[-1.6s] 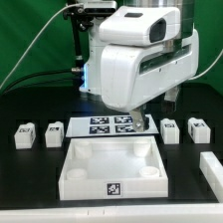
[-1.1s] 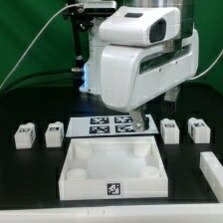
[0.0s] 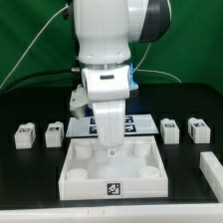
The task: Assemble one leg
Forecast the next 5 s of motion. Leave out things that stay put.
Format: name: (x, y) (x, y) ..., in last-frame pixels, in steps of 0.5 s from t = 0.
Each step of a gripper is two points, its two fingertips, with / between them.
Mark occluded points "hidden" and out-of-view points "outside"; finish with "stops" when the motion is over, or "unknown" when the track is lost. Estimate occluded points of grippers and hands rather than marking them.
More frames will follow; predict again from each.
white square tabletop: (113, 167) (114, 169) (115, 171) (122, 174) (144, 179) (162, 183) stops
gripper: (111, 151)/(109, 135) (111, 154)/(109, 142) (110, 148)/(110, 147) (110, 148)/(110, 147) (141, 156)/(140, 154) (151, 159)/(151, 157) (151, 161)/(150, 157) (152, 167)/(147, 151) (151, 168)/(147, 151) (163, 134)/(170, 121) (191, 118)/(217, 110)

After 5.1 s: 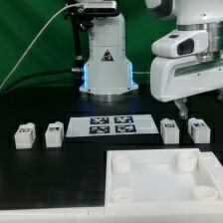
white table leg with tags: (199, 130) (199, 130) (199, 130) (200, 130) (201, 130) (203, 130) (204, 130) (203, 130) (201, 110) (202, 89) (209, 86)
gripper: (190, 118)/(218, 110) (192, 122)/outside (191, 123)/outside (186, 120)/(219, 119) (190, 127)/(221, 126) (192, 131)/(217, 130) (197, 131)/(211, 130) (197, 131)/(211, 130) (188, 100)/(204, 98) (192, 92)/(209, 90) (203, 85)/outside

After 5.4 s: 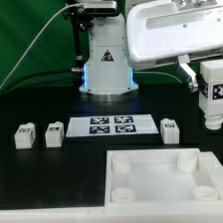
white table leg with tags: (215, 93) (212, 123) (210, 154) (207, 164) (205, 166) (205, 166) (204, 165) (203, 165) (203, 165) (204, 165) (205, 164)
gripper: (204, 88)/outside (196, 140)/(216, 136) (197, 154)/(217, 150) (196, 161)/(216, 158) (191, 164)/(211, 160) (182, 167)/(219, 160) (179, 168)/(221, 160) (183, 153)/outside (187, 159)/outside (197, 157)/outside (193, 158)/(214, 153)

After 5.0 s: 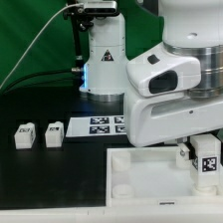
white table leg with tags: (205, 164) (206, 164) (208, 163) (204, 165) (204, 167) (205, 167) (205, 167) (207, 167) (208, 168) (211, 170) (209, 170)
gripper: (193, 158)/(214, 153) (198, 154)/(219, 158) (207, 154)/outside (202, 154)/outside (191, 151)/outside (190, 162)/outside (196, 162)/outside (197, 160)/(221, 160) (198, 158)/(213, 165) (201, 157)/(209, 166) (196, 156)/outside

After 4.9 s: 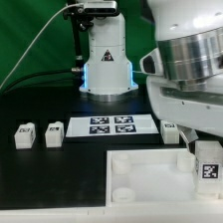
gripper: (199, 155)/outside (186, 166)/outside (197, 166)/outside (194, 165)/(211, 172) (201, 162)/(207, 171) (190, 160)/outside (182, 166)/outside (194, 166)/outside (200, 160)/(219, 166) (204, 161)/(213, 171) (193, 161)/outside

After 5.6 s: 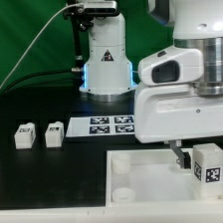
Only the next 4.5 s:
gripper: (191, 167)/outside (200, 166)/outside (201, 164)/(219, 171) (203, 164)/(213, 173) (190, 163)/outside (181, 169)/outside (190, 167)/outside (195, 165)/(218, 169) (200, 161)/(207, 171) (202, 160)/(199, 170)

